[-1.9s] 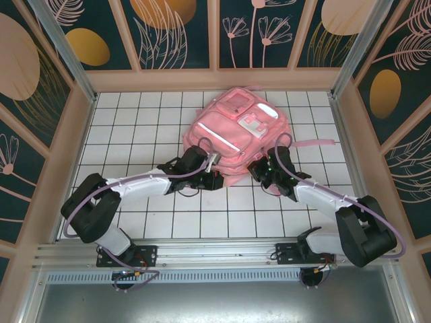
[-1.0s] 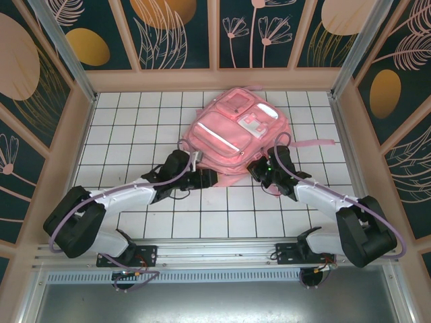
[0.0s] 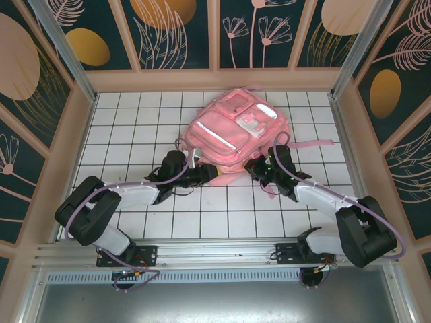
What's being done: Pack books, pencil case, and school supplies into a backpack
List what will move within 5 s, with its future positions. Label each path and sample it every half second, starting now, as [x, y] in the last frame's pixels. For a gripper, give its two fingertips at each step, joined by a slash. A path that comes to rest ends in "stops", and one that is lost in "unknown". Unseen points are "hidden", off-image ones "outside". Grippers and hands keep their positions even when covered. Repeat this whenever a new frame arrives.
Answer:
pink backpack: [236, 135] [235, 135] [235, 136] [234, 136] [235, 137] [237, 137] [234, 138] [223, 137] [215, 137] stops
robot's left gripper: [216, 174]/[221, 171] [219, 173]/[220, 173] [215, 175]/[215, 175] [212, 175]/[212, 175] [206, 174]/[206, 174] [205, 177]/[205, 177] [208, 178]/[209, 178] [214, 179]/[214, 179] stops
robot's right gripper: [244, 166]/[244, 166] [244, 166]/[244, 166] [243, 166]/[243, 167] [243, 166]/[243, 166] [247, 167]/[247, 167] [259, 161]/[264, 167] [289, 140]/[290, 141] [254, 112]/[257, 115] [247, 142]/[254, 148] [233, 162]/[238, 170] [232, 165]/[232, 165]

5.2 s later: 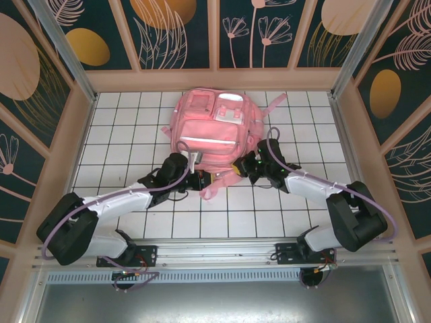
pink backpack: [216, 137] [217, 137] [219, 138] [220, 138] [222, 140] [225, 141] [226, 141] [224, 141] [215, 142] [205, 143] [205, 143]
robot's left gripper: [211, 176]/[211, 176] [204, 176]/[205, 176] [199, 178]/[200, 178] [193, 177]/[194, 177] [190, 176]/[190, 176] [191, 176]/[191, 176] [194, 177]/[194, 177] [202, 180]/[202, 180] [210, 184]/[211, 184] stops
robot's right gripper: [233, 164]/[233, 165] [238, 163]/[238, 163] [243, 162]/[243, 162] [248, 161]/[248, 161] [254, 162]/[254, 162] [263, 161]/[264, 162] [284, 122]/[291, 127] [252, 113]/[258, 116] [238, 112]/[249, 115] [261, 140]/[270, 147] [243, 169]/[249, 176]

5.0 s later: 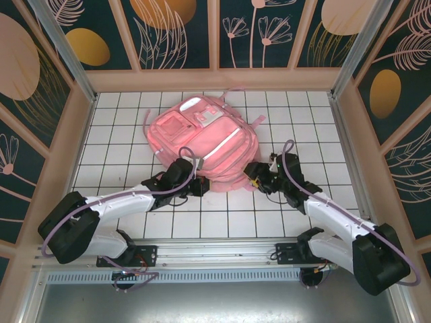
pink backpack: [205, 143] [205, 143] [205, 143] [205, 142] [205, 141] [206, 141] [206, 141] [206, 141] [206, 141] [212, 140] [219, 138]
robot's left gripper: [208, 182]/[209, 182] [208, 183]/[209, 183] [206, 182]/[207, 182] [199, 181]/[199, 181] [194, 181]/[194, 181] [187, 180]/[187, 180] [185, 180]/[185, 180] [186, 178]/[186, 178] [187, 176]/[188, 176] [218, 175]/[218, 175] [223, 174]/[223, 174]
robot's right gripper: [243, 169]/[250, 176] [237, 170]/[242, 177] [238, 171]/[238, 171] [239, 168]/[239, 168] [242, 166]/[242, 167] [245, 165]/[245, 166] [245, 164]/[246, 164] [245, 161]/[245, 161] [242, 151]/[250, 161] [232, 161]/[242, 168] [241, 170]/[245, 178]

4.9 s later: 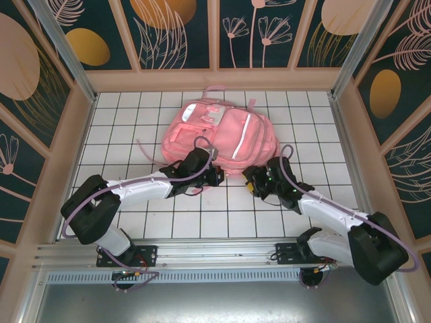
pink backpack: [220, 138] [217, 137] [217, 136] [215, 135] [213, 133] [214, 133] [215, 133] [216, 133] [217, 134] [211, 135] [203, 134]
robot's left gripper: [223, 174]/[223, 174] [222, 174]/[223, 174] [222, 173]/[222, 173] [219, 174]/[219, 174] [213, 170]/[214, 170] [209, 168]/[209, 168] [206, 169]/[206, 169] [199, 170]/[200, 170] [185, 168]/[197, 166] [162, 164]/[170, 159] [168, 151]/[173, 148]
robot's right gripper: [242, 174]/[246, 182] [238, 165]/[241, 172] [235, 159]/[238, 168] [233, 163]/[233, 163] [231, 157]/[231, 157] [232, 155]/[232, 155] [235, 155]/[235, 155] [236, 155]/[236, 155] [237, 157]/[237, 157] [216, 169]/[216, 169] [172, 180]/[174, 181]

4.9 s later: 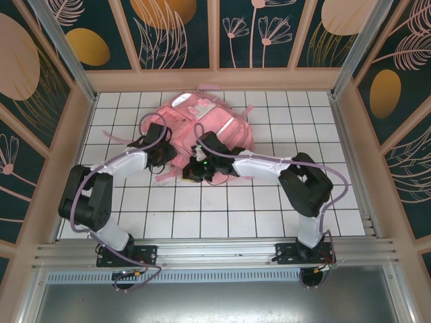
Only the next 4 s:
pink backpack: [201, 136] [204, 133] [204, 133] [206, 141] [210, 152] stops
robot's left gripper: [166, 155]/[171, 152] [150, 151]/[158, 145] [148, 155]/[154, 147] [158, 135]/[165, 128] [151, 141]/[165, 129] [104, 131]/[129, 121] [106, 154]/[129, 145] [110, 151]/[133, 144] [110, 150]/[133, 143]
robot's right gripper: [182, 177]/[182, 177] [208, 147]/[214, 149] [251, 107]/[258, 110] [241, 152]/[247, 154] [248, 145]/[265, 150] [286, 123]/[313, 125] [301, 153]/[324, 159] [292, 145]/[315, 147] [293, 145]/[316, 147]

